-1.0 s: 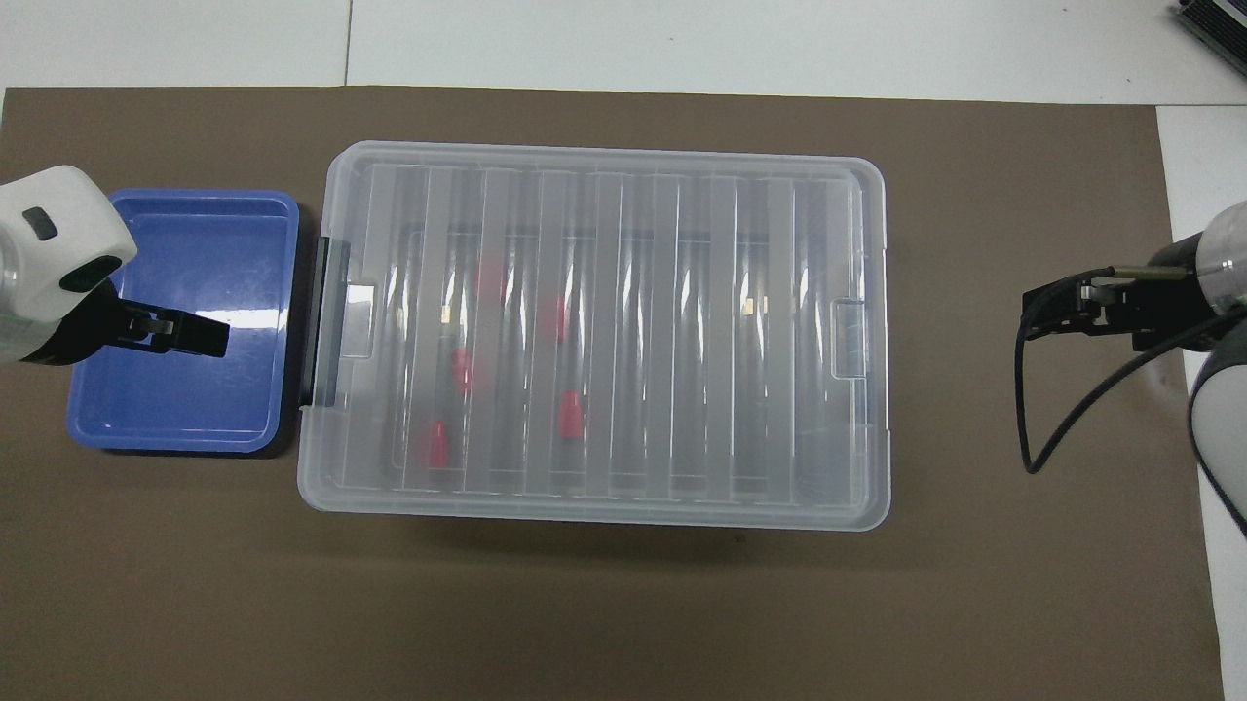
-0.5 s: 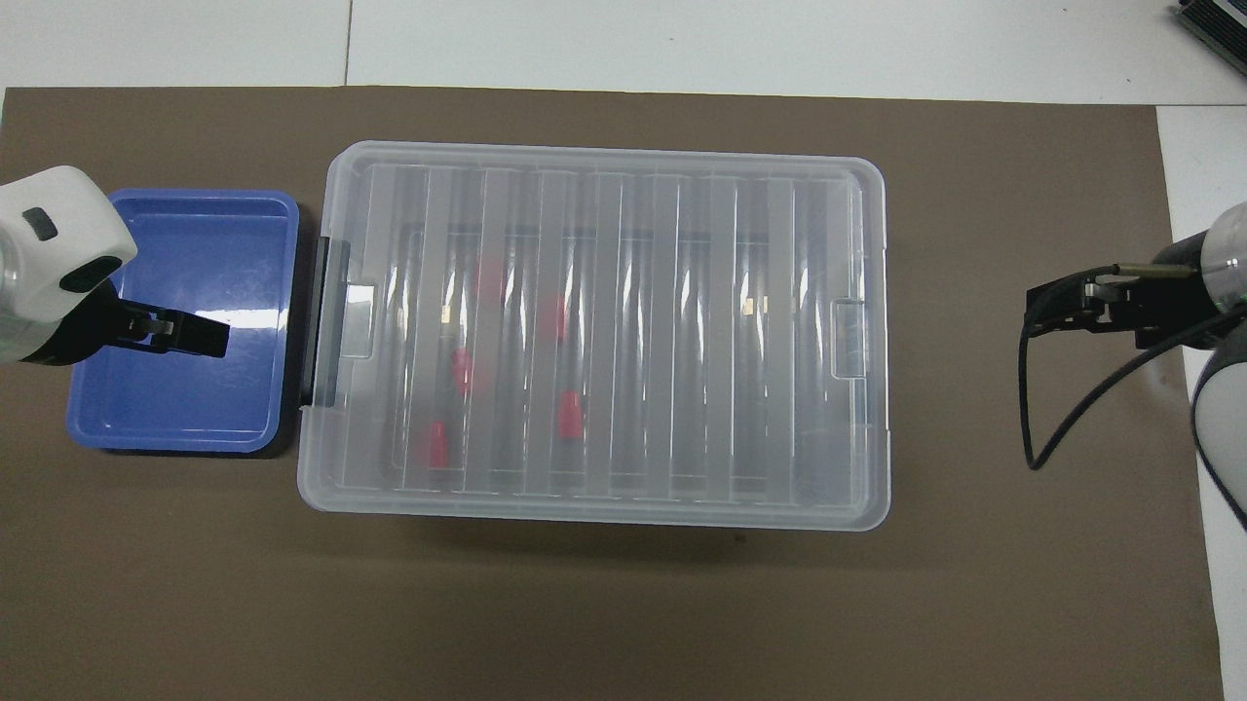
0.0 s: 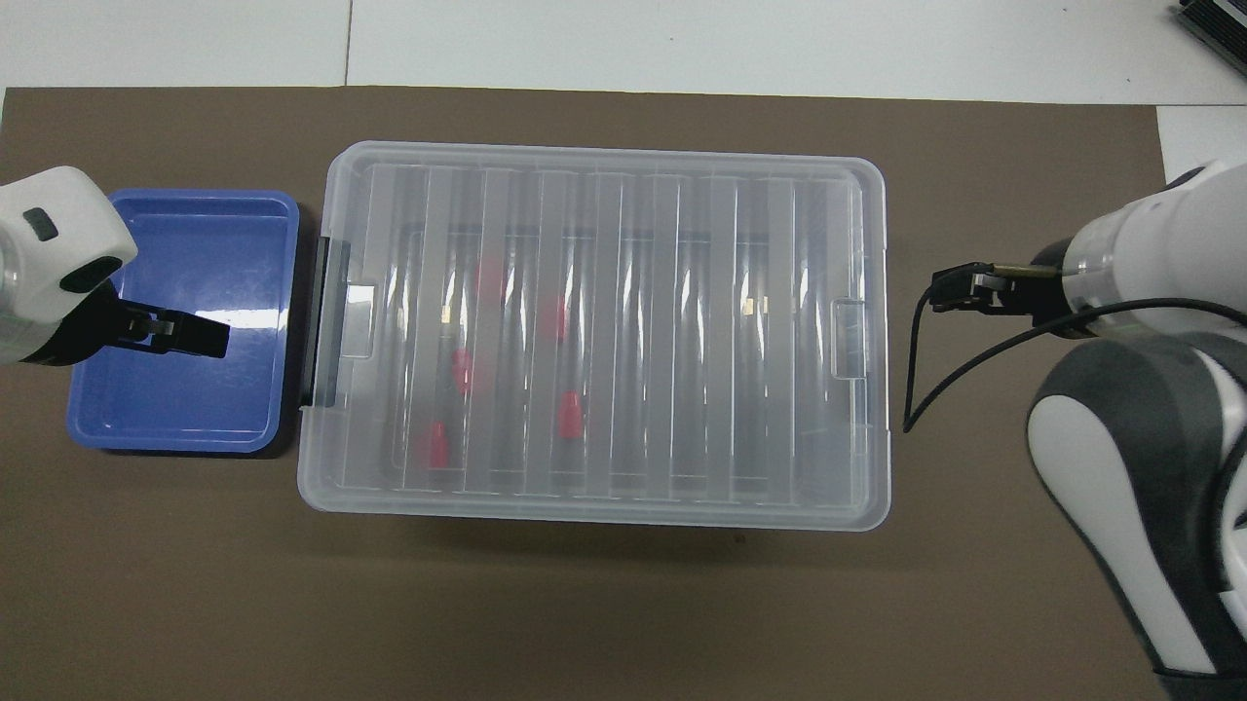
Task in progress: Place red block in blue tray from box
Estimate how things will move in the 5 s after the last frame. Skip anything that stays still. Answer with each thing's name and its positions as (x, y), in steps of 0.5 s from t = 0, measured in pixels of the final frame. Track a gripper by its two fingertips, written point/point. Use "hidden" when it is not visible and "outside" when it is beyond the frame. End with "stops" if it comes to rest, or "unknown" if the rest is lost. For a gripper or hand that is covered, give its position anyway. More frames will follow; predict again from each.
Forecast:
clear plastic lid: (600, 335) (600, 335) (619, 335) (679, 337) (732, 339) (788, 341) (812, 341) stops
red block: (468, 370) (468, 370) (468, 370) (468, 370) (468, 370) (468, 370) (468, 370) (468, 370) (468, 370) (460, 367) (417, 354)
robot's left gripper: (214, 340)/(113, 327) (214, 340)/(113, 327) (214, 340)/(113, 327) (214, 335)/(112, 330) (301, 303)/(209, 337) (319, 303)/(243, 367) (412, 297)/(354, 362) (457, 324)/(397, 373) (491, 348)/(434, 381) (478, 361)/(453, 373) (431, 331)/(407, 349)
robot's right gripper: (1029, 314)/(938, 301) (931, 346)/(849, 336) (949, 362)/(868, 351) (1023, 356)/(943, 348) (1075, 353)/(994, 351) (1132, 352)/(1051, 352) (1160, 356)/(1078, 357) (1182, 337)/(1096, 338) (1203, 320)/(1099, 311) (1221, 304)/(1108, 290) (1215, 333)/(1103, 319)

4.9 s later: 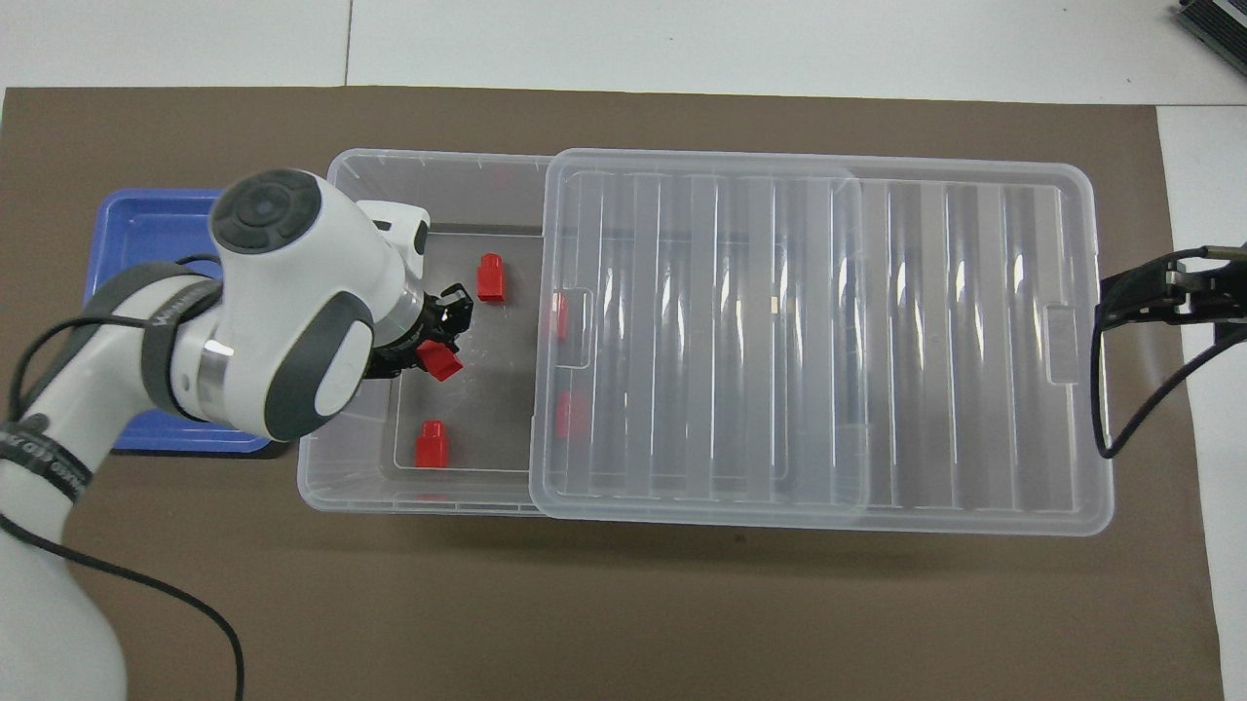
clear plastic lid: (820, 341) (820, 341) (820, 341) (820, 341) (808, 341) (736, 339) (662, 338) (608, 334) (587, 333) stops
red block: (438, 358) (331, 338) (138, 345) (125, 351) (151, 341) (169, 340) (205, 338) (216, 337) stops
robot's left gripper: (450, 344)/(427, 360) (343, 293)/(325, 320) (143, 324)/(114, 346) (146, 333)/(113, 340) (167, 328)/(137, 327) (172, 333)/(146, 333) (223, 325)/(198, 325) (231, 328)/(206, 328) (232, 331)/(203, 330) (203, 326)/(120, 321) (146, 383)/(40, 372)
robot's right gripper: (1217, 332)/(1105, 318) (1190, 316)/(1111, 306) (1159, 306)/(1158, 306) (1143, 339)/(1143, 339) (1106, 337)/(1106, 337) (1035, 331)/(1034, 331) (950, 336)/(950, 336) (899, 344)/(898, 343) (884, 343)/(883, 343) (945, 347)/(920, 344) (1103, 338)/(1011, 315)

